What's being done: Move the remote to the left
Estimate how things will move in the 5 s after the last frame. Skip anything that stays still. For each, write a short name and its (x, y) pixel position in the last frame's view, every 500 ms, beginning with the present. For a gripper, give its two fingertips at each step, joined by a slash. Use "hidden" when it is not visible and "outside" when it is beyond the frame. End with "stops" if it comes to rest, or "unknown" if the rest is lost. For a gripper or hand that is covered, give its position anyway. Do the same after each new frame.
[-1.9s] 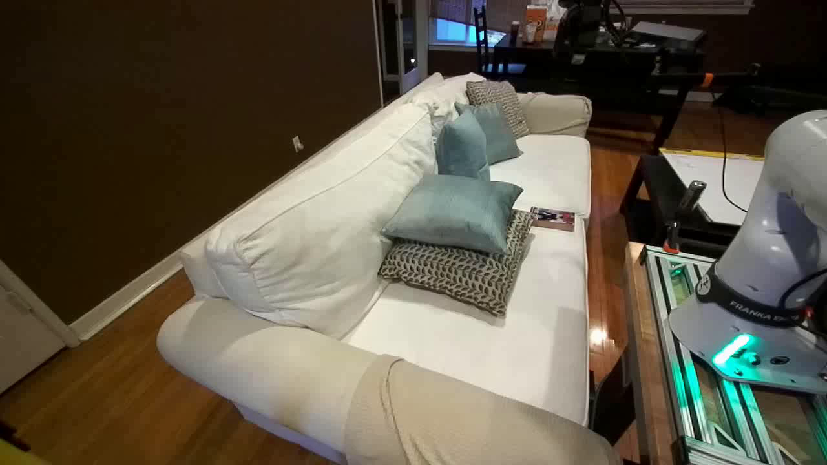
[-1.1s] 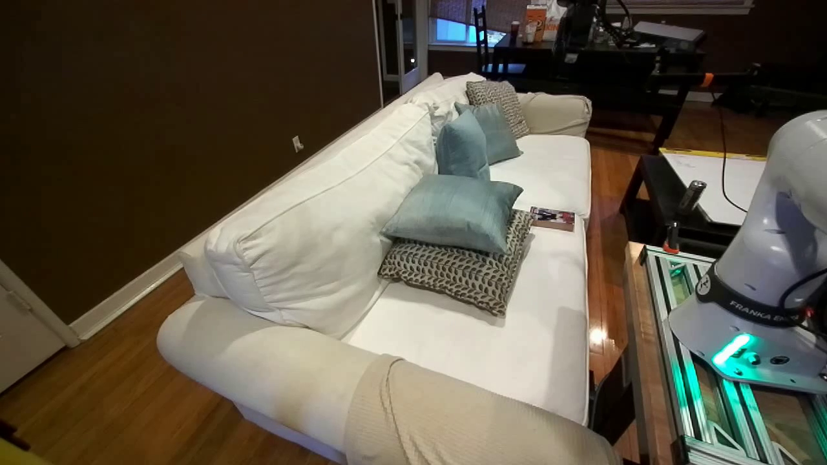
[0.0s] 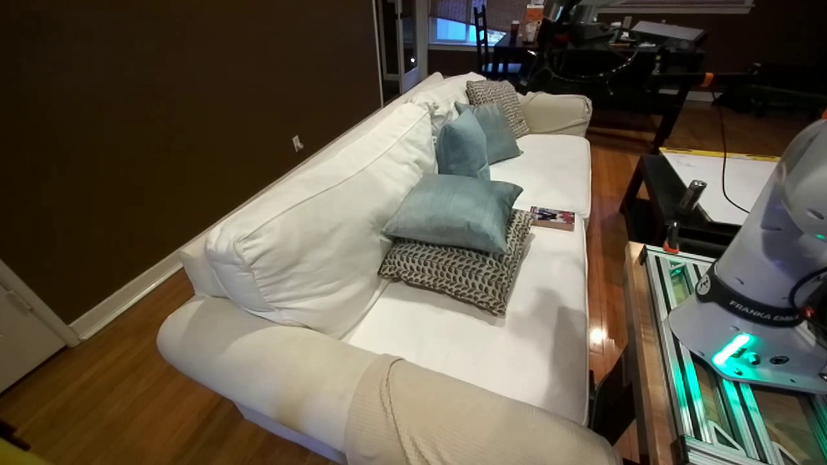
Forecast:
gripper: (543, 87)/(524, 94) (551, 87)/(529, 94) (541, 95)/(519, 99) (516, 123)/(491, 126) (511, 137)/(486, 138) (512, 139)/(487, 140) (512, 152)/(487, 152) (508, 164)/(483, 163) (506, 174)/(483, 173) (504, 184)/(481, 182) (503, 188)/(479, 186)

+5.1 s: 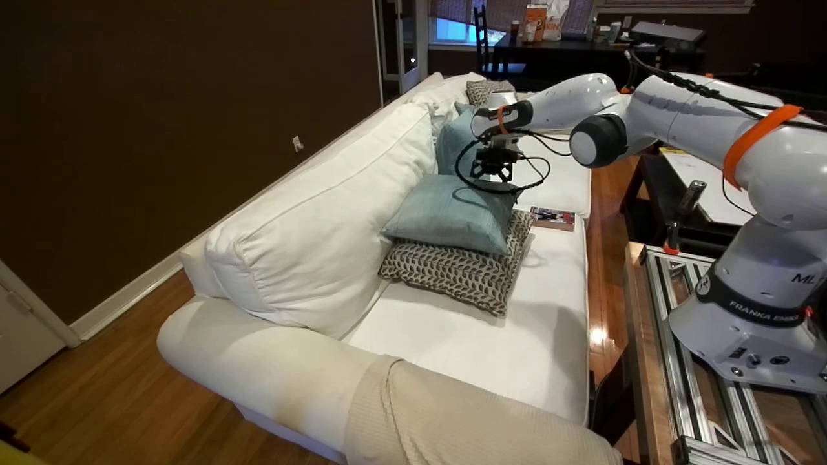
gripper: (503, 189)/(480, 187) (499, 191)/(476, 190) (499, 196)/(476, 195) (498, 196)/(476, 195) (499, 195)/(476, 194) (492, 197)/(470, 194) (490, 201)/(468, 196) (489, 205)/(468, 200) (485, 207)/(472, 204) (486, 206)/(473, 203) (494, 198)/(481, 195)

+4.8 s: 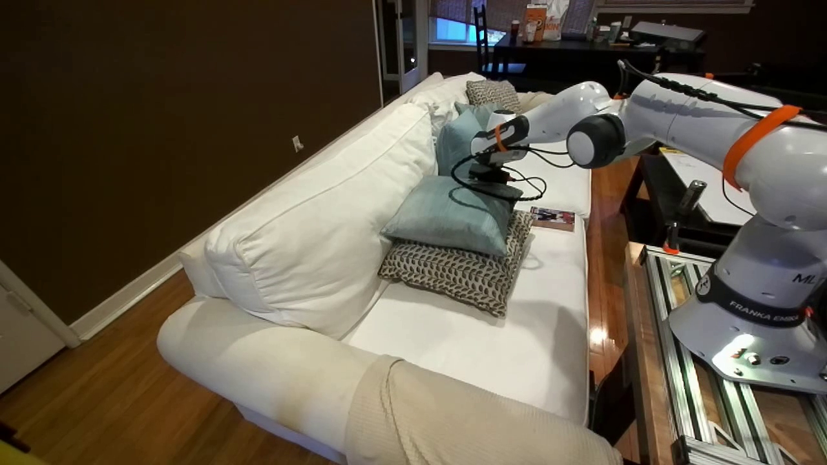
gripper: (491, 202)/(478, 199) (496, 188)/(484, 184) (498, 181)/(485, 178) (495, 185)/(473, 181) (491, 194)/(469, 192) (493, 198)/(470, 196) (495, 202)/(473, 201) (493, 204)/(474, 202) (489, 206)/(477, 205) (494, 202)/(482, 201) (505, 195)/(493, 193)

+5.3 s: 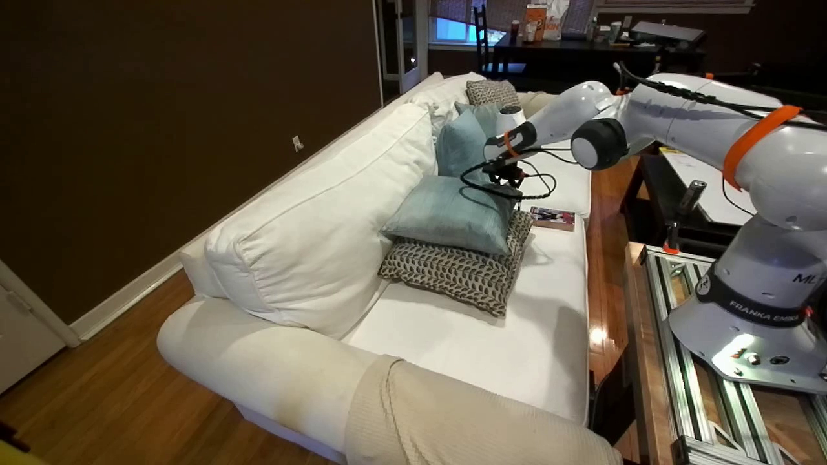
silver remote control: hidden hidden hidden hidden (530, 207) (541, 214) (538, 230) (535, 246) (532, 257) stops
gripper: (512, 192)/(501, 190) (522, 187)/(511, 185) (524, 191)/(512, 189) (525, 201)/(512, 200) (540, 207)/(526, 205) (550, 216)/(536, 215) (548, 230)/(533, 230) (549, 240)/(535, 240) (550, 240)/(527, 241) (556, 227)/(530, 229) (567, 212)/(542, 217)

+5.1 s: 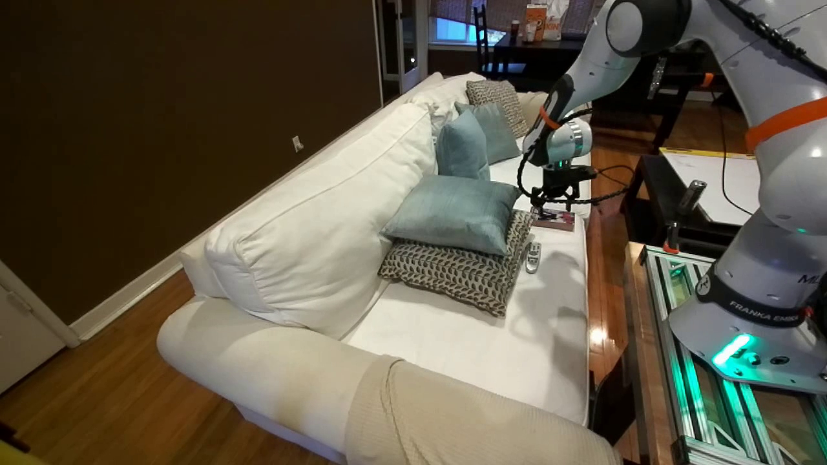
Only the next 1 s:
gripper: (568, 209)/(543, 215) (567, 190)/(543, 197) (563, 175)/(542, 185)

